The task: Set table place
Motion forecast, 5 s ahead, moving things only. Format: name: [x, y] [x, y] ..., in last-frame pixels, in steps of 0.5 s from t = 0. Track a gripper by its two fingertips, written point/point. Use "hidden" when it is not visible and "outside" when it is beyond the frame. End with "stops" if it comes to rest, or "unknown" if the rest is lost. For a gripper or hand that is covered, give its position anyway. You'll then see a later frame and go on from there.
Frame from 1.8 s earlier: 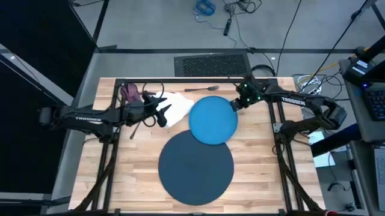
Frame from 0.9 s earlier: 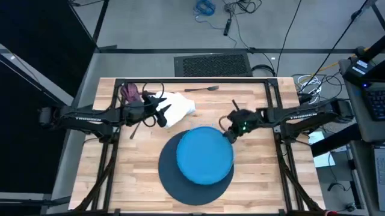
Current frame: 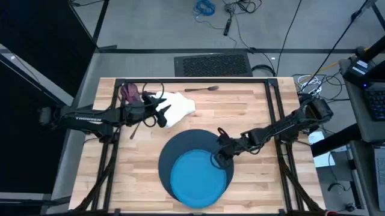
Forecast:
left gripper: [171, 105]/[167, 98] [171, 106]/[167, 99] [171, 106]/[167, 99] [171, 106]/[167, 99] [171, 106]/[167, 100] [171, 106]/[167, 100] [171, 106]/[167, 100] [171, 106]/[167, 100] [173, 101]/[168, 94] [175, 94]/[170, 88] [175, 101]/[172, 95]
right gripper: [216, 158]/[217, 160] [217, 158]/[218, 160] [217, 158]/[218, 160] [214, 157]/[215, 158] [215, 157]/[216, 158] [214, 157]/[217, 156] [212, 151]/[217, 146] [208, 131]/[212, 126] [205, 113]/[208, 109] [203, 100]/[205, 95] [204, 101]/[206, 96]

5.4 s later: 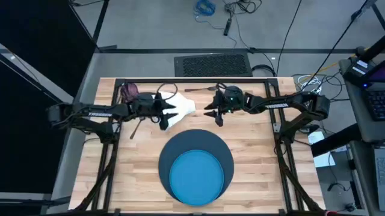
white napkin: [171, 107] [171, 107] [171, 107] [171, 107] [170, 107] [180, 111] [187, 115] [188, 115] [189, 115] [189, 114] [201, 107]
left gripper: [179, 114]/[177, 107] [180, 122]/[178, 115] [178, 125]/[175, 118] [170, 123]/[168, 116] [168, 119]/[167, 117] [180, 120]/[179, 118] [184, 123]/[183, 122] [184, 124]/[183, 122] [185, 124]/[184, 121] [189, 125]/[189, 113] [192, 108]/[193, 93]
right gripper: [203, 114]/[204, 108] [203, 110]/[204, 104] [203, 108]/[205, 102] [203, 108]/[205, 102] [203, 108]/[205, 102] [203, 108]/[205, 102] [202, 109]/[203, 104] [202, 113]/[202, 107] [202, 114]/[202, 108] [202, 100]/[202, 98] [215, 79]/[215, 78]

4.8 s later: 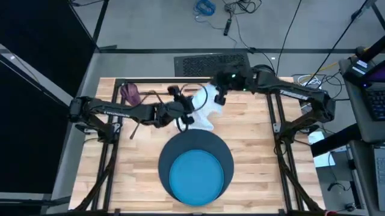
white napkin: [199, 111] [206, 102] [208, 104] [210, 105] [211, 105] [212, 105] [212, 104] [212, 103] [212, 103] [207, 101] [204, 108]
left gripper: [194, 112]/[192, 96] [190, 102]/[193, 88] [193, 111]/[193, 99] [195, 120]/[194, 109] [197, 120]/[194, 110] [198, 117]/[195, 108] [197, 119]/[194, 113] [194, 121]/[193, 117] [191, 116]/[190, 114] [181, 107]/[180, 105] [178, 111]/[177, 109]
right gripper: [210, 84]/[210, 82] [223, 73]/[223, 71] [223, 74]/[224, 72] [224, 75]/[225, 74] [225, 75]/[226, 73] [226, 75]/[227, 73] [226, 74]/[227, 73] [227, 74]/[227, 73] [227, 74]/[228, 73] [229, 81]/[229, 79] [225, 96]/[225, 94]

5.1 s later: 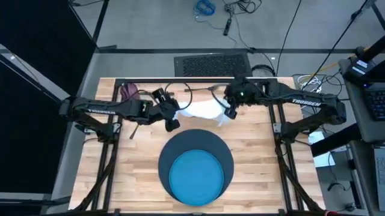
white napkin: [204, 110] [197, 139] [197, 145] [195, 136] [196, 128] [196, 123] [196, 122] stops
left gripper: [177, 112]/[177, 110] [166, 130]/[165, 128] [165, 128]/[165, 126] [170, 122]/[169, 120] [171, 113]/[171, 111] [172, 107]/[171, 106] [171, 106]/[171, 104] [171, 105]/[170, 103] [172, 106]/[170, 100] [171, 113]/[167, 108] [168, 113]/[164, 109]
right gripper: [224, 99]/[224, 97] [226, 127]/[227, 125] [229, 127]/[230, 125] [226, 118]/[227, 116] [225, 109]/[226, 107] [225, 103]/[226, 101] [225, 102]/[226, 100] [225, 101]/[226, 99] [224, 101]/[227, 97] stops

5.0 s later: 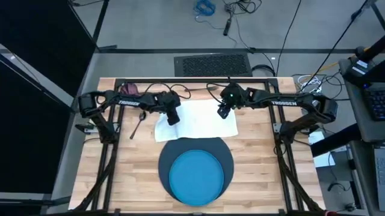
left gripper: [168, 113]/[164, 109] [166, 112]/[163, 110] [161, 112]/[159, 110] [156, 110]/[155, 109] [156, 109]/[152, 106] [162, 107]/[154, 102] [166, 106]/[156, 99] [164, 108]/[154, 102] [163, 110]/[153, 104] [162, 113]/[152, 106] [160, 116]/[151, 110]
right gripper: [222, 103]/[226, 97] [222, 103]/[226, 97] [222, 103]/[226, 97] [222, 103]/[226, 97] [223, 104]/[227, 98] [226, 107]/[231, 102] [230, 110]/[234, 105] [230, 112]/[234, 106] [229, 112]/[233, 107] stops

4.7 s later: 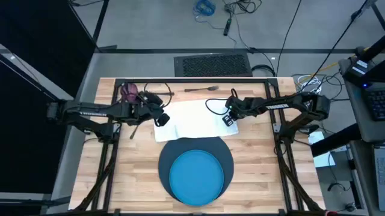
white napkin: [196, 119] [196, 119] [196, 119] [196, 119] [193, 118] [190, 119] [183, 120] [177, 120] stops
left gripper: [161, 113]/[152, 107] [160, 119]/[151, 112] [161, 121]/[153, 114] [163, 123]/[155, 116] [163, 123]/[156, 116] [163, 120]/[156, 113] [162, 119]/[155, 112] [160, 116]/[154, 110] [158, 112]/[152, 107] stops
right gripper: [228, 112]/[232, 107] [230, 111]/[232, 109] [230, 110]/[231, 108] [229, 109]/[231, 107] [218, 107]/[219, 105] [210, 108]/[211, 106] [195, 108]/[196, 107] [180, 110]/[181, 108] [175, 112]/[176, 110] [171, 115]/[173, 113] [168, 119]/[169, 116]

